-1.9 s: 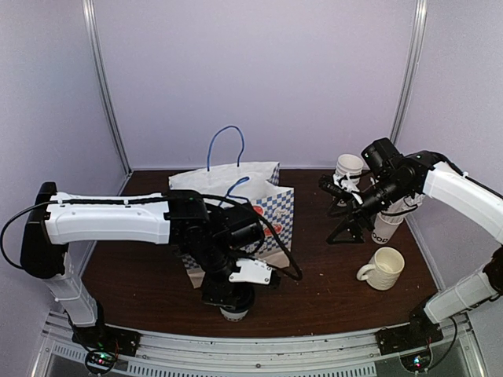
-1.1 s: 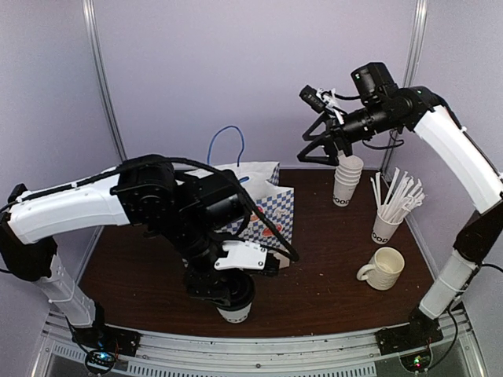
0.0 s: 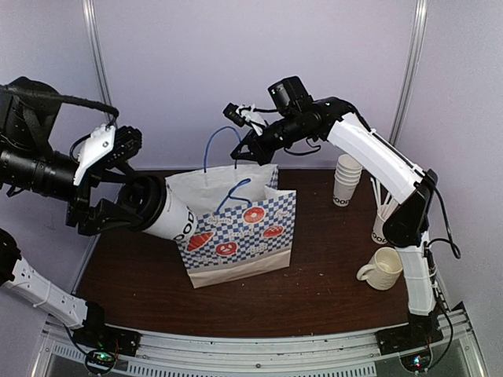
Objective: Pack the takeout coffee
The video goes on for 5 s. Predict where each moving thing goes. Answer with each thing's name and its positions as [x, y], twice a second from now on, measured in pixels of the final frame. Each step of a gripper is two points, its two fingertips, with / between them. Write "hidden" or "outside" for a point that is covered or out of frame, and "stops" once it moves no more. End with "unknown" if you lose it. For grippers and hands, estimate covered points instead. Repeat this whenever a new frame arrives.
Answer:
blue checkered paper bag: [235, 224] [249, 216] [269, 216] [270, 231] [269, 246] [264, 263] [262, 268] [262, 267] [262, 266] [260, 249] [268, 236]
white coffee cup with black lid: [160, 210] [190, 178] [215, 191] [231, 217] [243, 238] [247, 252] hidden hidden hidden hidden hidden
white coffee cup with black lid: hidden [266, 236] [276, 228] [279, 241] [280, 253] [280, 263] [279, 267] [278, 268] [278, 267] [278, 260] [283, 248]
brown cardboard cup carrier: hidden [240, 242] [253, 232] [258, 241] [262, 249] [262, 254] [262, 257] [262, 258] [262, 258] [261, 255] hidden
robot's left gripper: [137, 181]/[140, 219] [163, 139]/[173, 179] [204, 168]/[212, 208] [231, 188]/[235, 228] [239, 221]/[237, 260] [240, 239]/[236, 274] [243, 247]/[234, 278] [241, 245]/[233, 274] [241, 246]/[234, 273] [239, 237]/[234, 264] [247, 228]/[245, 254]
robot's right gripper: [234, 157]/[234, 156] [254, 151]/[254, 151] [266, 162]/[266, 162] [279, 175]/[279, 175] [278, 204]/[278, 204] [281, 216]/[281, 216] [282, 213]/[282, 213] [282, 213]/[282, 213] [281, 214]/[281, 214] [286, 207]/[282, 201] [312, 188]/[303, 174]

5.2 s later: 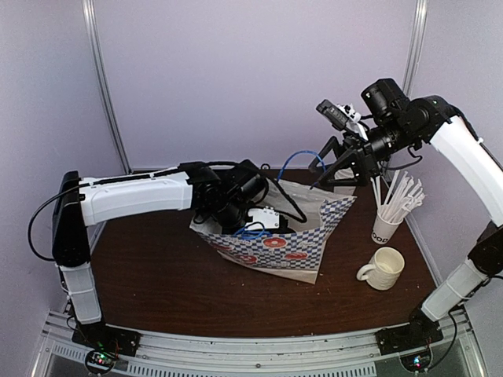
blue checkered paper bag: [273, 231] [283, 231] [288, 230] [290, 230] [290, 231] [291, 231] [291, 229] [291, 228] [290, 227] [282, 239] [274, 258]
white coffee cup with black lid: [286, 243] hidden hidden hidden hidden hidden hidden hidden hidden hidden [295, 271]
robot's left gripper: [250, 226]/[250, 251] [263, 224]/[263, 247] [267, 227]/[268, 248] [269, 231]/[271, 251] [268, 230]/[271, 254] [265, 215]/[270, 246] [264, 188]/[271, 220] [251, 154]/[267, 187] [201, 138]/[227, 171] [174, 136]/[204, 166] [164, 130]/[196, 157]
robot's right gripper: [321, 182]/[311, 170] [329, 180]/[319, 171] [336, 174]/[328, 165] [342, 151]/[341, 145] [344, 151]/[343, 145] [347, 151]/[345, 144] [340, 152]/[344, 147] [325, 155]/[329, 154] [305, 155]/[305, 155] [295, 193]/[295, 193] [299, 236]/[299, 236]

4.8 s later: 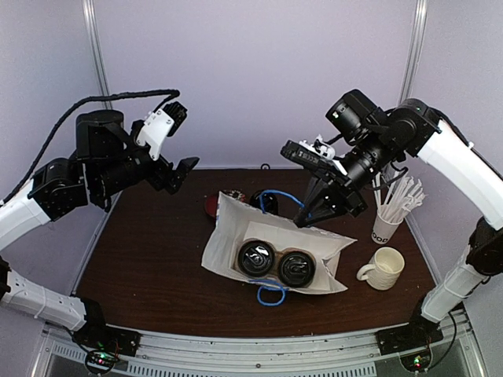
blue checkered paper bag: [275, 249] [274, 265] [273, 275] [277, 284] [285, 233] [291, 227] stops
white coffee cup with black lid: [256, 258] [254, 264] [252, 269] [249, 278] [258, 245] hidden hidden hidden hidden hidden hidden
white coffee cup with black lid: [296, 268] [294, 273] [293, 277] [290, 289] hidden hidden hidden hidden hidden hidden hidden
brown cardboard cup carrier: [276, 262] [275, 263] [274, 264] [272, 274] hidden hidden hidden hidden hidden hidden hidden
white paper-wrapped straw: [380, 207] [380, 207] [380, 207] [380, 207] [380, 207] [380, 207] [380, 207] [380, 207] [380, 207] [380, 206] [387, 190]
robot's left gripper: [165, 132]/[197, 159] [165, 132]/[196, 159] [168, 132]/[199, 160] [173, 134]/[203, 163] [174, 135]/[204, 164] [180, 143]/[208, 172] [165, 130]/[199, 144] [144, 153]/[177, 161] [151, 150]/[183, 160] [153, 150]/[185, 161] [157, 152]/[188, 163]
robot's right gripper: [297, 224]/[297, 224] [301, 240]/[301, 240] [301, 258]/[301, 258] [302, 231]/[302, 231] [300, 180]/[300, 179] [306, 165]/[308, 155] [356, 171]/[364, 154] [375, 178]/[383, 171] [369, 180]/[375, 176] [368, 181]/[368, 181] [381, 156]/[381, 156]

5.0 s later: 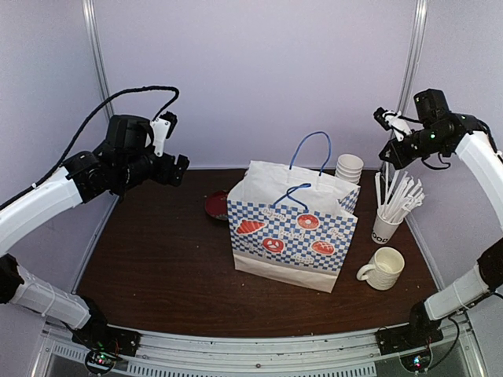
white paper-wrapped straw: [387, 190] [386, 164] [371, 158] [354, 155] [338, 191] hidden hidden hidden hidden hidden hidden
white paper-wrapped straw: [388, 199] [388, 199] [388, 199] [388, 199] [388, 199] [388, 199] [388, 199] [388, 199] [388, 199] [390, 196] [402, 164]
robot's right gripper: [381, 156]/[381, 156] [395, 124]/[395, 124] [389, 95]/[389, 95] [368, 110]/[368, 110] [340, 149]/[342, 146] [357, 148]/[363, 143] [379, 164]/[382, 162] [396, 165]/[406, 161] [394, 174]/[402, 172] [399, 168]/[399, 168] [416, 134]/[416, 134]

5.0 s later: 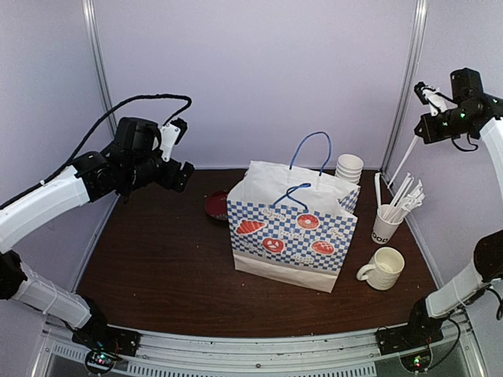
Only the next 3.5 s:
white paper-wrapped straw: [402, 162] [383, 134] [356, 141] [339, 177] [332, 206] hidden hidden hidden
robot's left gripper: [163, 155]/[193, 170] [163, 155]/[193, 171] [164, 155]/[193, 171] [165, 155]/[194, 171] [167, 157]/[195, 173] [167, 157]/[196, 174] [166, 156]/[195, 173] [155, 148]/[186, 164]
robot's right gripper: [417, 131]/[417, 131] [409, 102]/[409, 102] [395, 106]/[395, 106] [360, 137]/[360, 137] [335, 170]/[335, 170] [332, 182]/[335, 171] [372, 170]/[382, 160] [407, 139]/[433, 139]

